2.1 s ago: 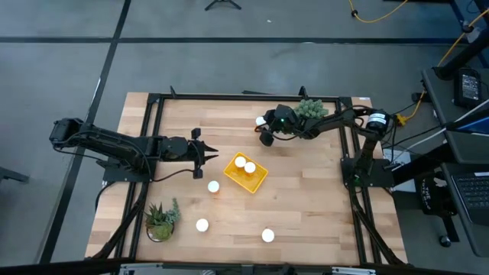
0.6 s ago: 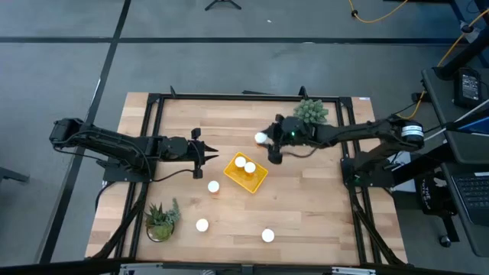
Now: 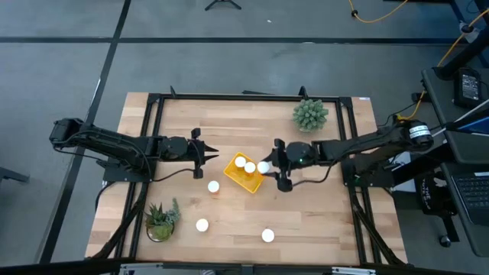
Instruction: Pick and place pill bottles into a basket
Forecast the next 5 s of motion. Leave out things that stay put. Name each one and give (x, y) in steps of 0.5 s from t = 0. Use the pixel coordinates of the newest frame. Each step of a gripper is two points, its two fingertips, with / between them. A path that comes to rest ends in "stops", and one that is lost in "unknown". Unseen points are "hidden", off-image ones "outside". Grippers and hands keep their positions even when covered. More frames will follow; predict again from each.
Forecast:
robot's right gripper: (262, 175)/(261, 163) (259, 178)/(259, 166) (257, 176)/(257, 165) (257, 177)/(257, 166) (258, 177)/(259, 166) (259, 177)/(260, 166) (260, 178)/(260, 166) (261, 178)/(261, 165) (262, 174)/(262, 161) (262, 169)/(263, 157) (262, 164)/(262, 160)

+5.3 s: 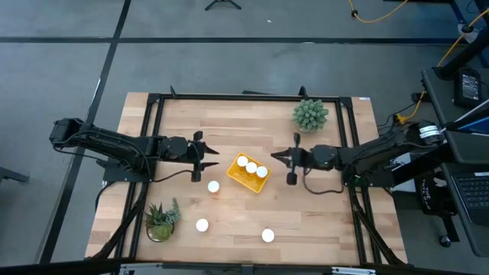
orange pill bottle with white cap: (214, 188) (214, 188) (214, 188) (214, 188) (214, 188) (214, 188) (215, 189) (215, 189) (215, 187) (216, 183) (218, 179)
robot's left gripper: (219, 155)/(219, 163) (219, 152)/(219, 165) (212, 166)/(210, 179) (205, 176)/(203, 189) (210, 180)/(208, 193) (214, 182)/(213, 195) (217, 180)/(216, 193) (217, 184)/(216, 194) (217, 184)/(216, 194) (217, 177)/(215, 188) (220, 171)/(219, 183)
robot's right gripper: (271, 156)/(271, 155) (279, 156)/(279, 155) (279, 158)/(280, 157) (279, 161)/(280, 160) stops

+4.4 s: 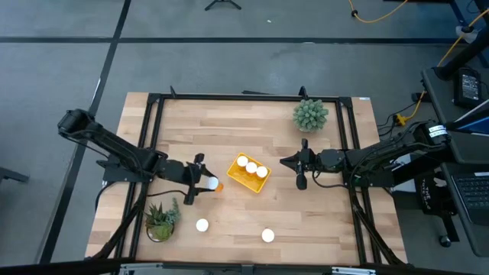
orange pill bottle with white cap: (215, 184) (216, 180) (225, 175) (234, 171) (235, 169) (235, 169) (235, 169) (237, 170) stops
robot's left gripper: (217, 179)/(215, 190) (218, 173)/(217, 185) (229, 167)/(229, 178) (235, 167)/(235, 177) (236, 163)/(236, 173) (236, 164)/(236, 174) (236, 164)/(236, 174) (238, 165)/(239, 175) (238, 166)/(239, 176) (239, 164)/(239, 175) (238, 167)/(237, 178)

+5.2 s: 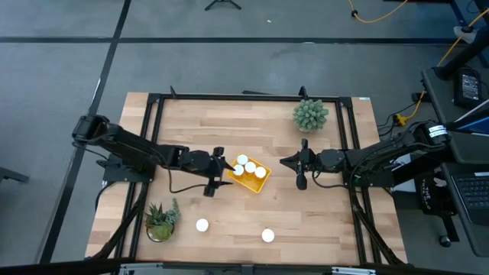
robot's left gripper: (235, 171)/(232, 183) (223, 176)/(221, 183) (217, 184)/(217, 184) (215, 190)/(215, 190) (211, 198)/(211, 198) stops
robot's right gripper: (280, 162)/(280, 161) (279, 165)/(279, 163) (282, 188)/(281, 188) (281, 216)/(281, 216) (282, 244)/(282, 244) (280, 250)/(281, 241) (278, 249)/(279, 233) (270, 241)/(273, 226) (266, 242)/(270, 227) stops

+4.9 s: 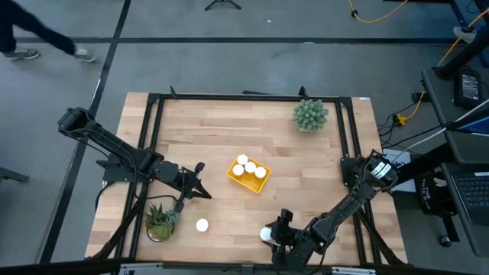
orange pill bottle with white cap: (266, 234) (266, 233) (265, 231) (262, 219) (259, 207) (256, 197) (254, 188) (252, 179) (250, 177) stops
robot's right gripper: (263, 241)/(266, 226) (264, 240)/(266, 228) (263, 241)/(265, 229) (262, 242)/(263, 229) (256, 220)/(257, 207) (257, 200)/(259, 187) (252, 184)/(255, 173) (249, 185)/(252, 173) (248, 184)/(250, 173) stops

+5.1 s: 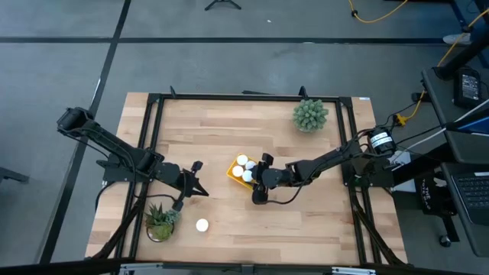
robot's left gripper: (208, 195)/(208, 195) (208, 195)/(208, 196) (208, 195)/(208, 196) (208, 195)/(208, 196) (209, 195)/(208, 196) (209, 195)/(208, 196) (209, 193)/(208, 195) (210, 190)/(205, 199) (210, 188)/(205, 201) (205, 200)/(196, 212) (201, 211)/(192, 222)
robot's right gripper: (246, 182)/(248, 171) (246, 182)/(248, 172) (246, 182)/(248, 172) (246, 182)/(248, 172) (246, 183)/(248, 171) (245, 184)/(247, 170) (249, 176)/(252, 161) (260, 178)/(261, 177) stops

